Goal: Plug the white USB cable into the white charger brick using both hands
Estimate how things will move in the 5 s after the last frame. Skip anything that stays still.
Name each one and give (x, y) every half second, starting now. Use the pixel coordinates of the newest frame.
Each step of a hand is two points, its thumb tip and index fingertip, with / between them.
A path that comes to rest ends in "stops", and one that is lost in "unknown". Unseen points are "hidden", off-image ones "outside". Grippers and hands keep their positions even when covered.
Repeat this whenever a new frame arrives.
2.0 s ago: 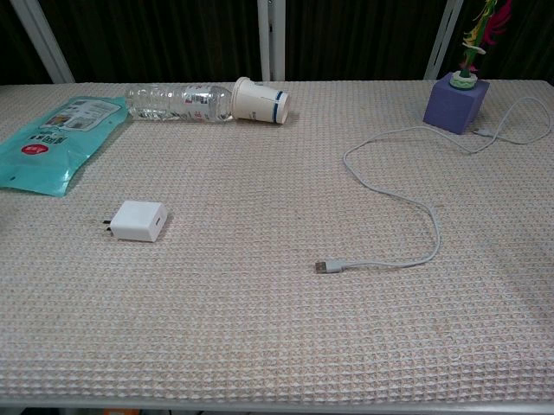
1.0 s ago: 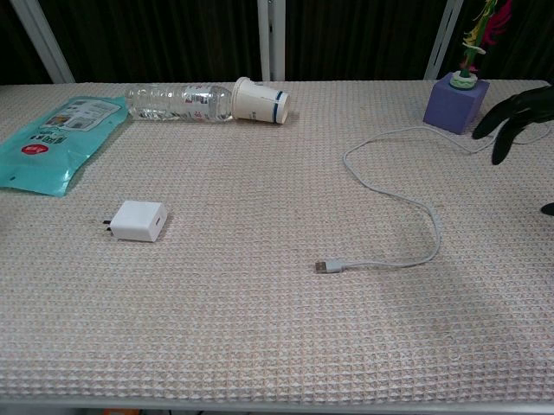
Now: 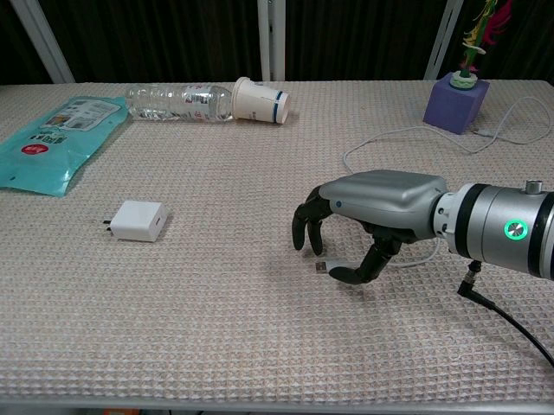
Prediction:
white USB cable: (426, 180) (427, 183) (428, 184) (428, 184) (428, 184) (428, 184) (428, 184) (427, 183) (427, 182) (428, 169) (447, 138)
right robot hand: (332, 272)/(299, 247) (351, 282)/(314, 254) (362, 274)/(330, 252) (350, 282)/(330, 266) (359, 274)/(340, 260) (357, 287)/(337, 271) (356, 293)/(335, 274) (353, 290)/(334, 273) (348, 281)/(333, 271) (353, 243)/(339, 230) (409, 133)/(397, 117)

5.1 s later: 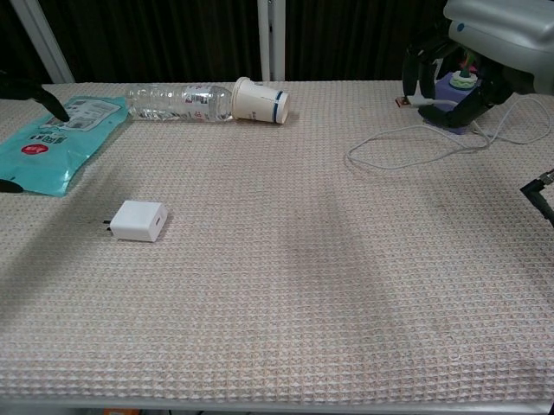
white charger brick: (138, 220) (138, 220) (139, 220) (142, 219) (155, 191) (178, 126) (184, 108) (194, 100) (200, 100) (198, 102) (202, 94)
white USB cable: (451, 132) (456, 133) (457, 136) (458, 137) (449, 139) (428, 139) (406, 136) (398, 134) (394, 134) stops
left robot hand: (21, 189)/(67, 119) (93, 223)/(127, 173) (120, 237)/(146, 197) (128, 234)/(149, 199) (144, 206)/(158, 173) (171, 144)/(175, 109) (177, 126)/(182, 89) (187, 117)/(187, 81) (193, 116)/(192, 80) (192, 117)/(191, 82) (193, 109)/(195, 74)
right robot hand: (421, 111)/(409, 94) (437, 110)/(426, 94) (444, 115)/(432, 100) (446, 120)/(434, 105) (417, 122)/(406, 107) (348, 118)/(338, 105) (272, 120)/(264, 107) (254, 113)/(248, 99) (242, 110)/(238, 95) (240, 110)/(236, 96) (237, 112)/(235, 96)

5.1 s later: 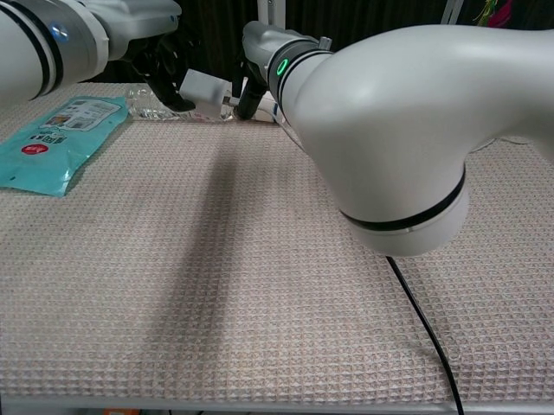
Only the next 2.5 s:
white charger brick: (203, 93) (203, 93) (204, 98) (196, 105) (186, 140) (190, 180)
white USB cable: (391, 137) (390, 137) (390, 137) (387, 138) (380, 147) (377, 158)
left robot hand: (193, 107)/(196, 73) (195, 108)/(197, 73) (199, 112)/(197, 78) (190, 120)/(193, 85) (163, 139)/(174, 98) (141, 155)/(158, 104)
right robot hand: (236, 112)/(235, 96) (235, 114)/(233, 98) (232, 113)/(231, 96) (243, 123)/(245, 92) (298, 130)/(302, 76) (353, 124)/(351, 67)

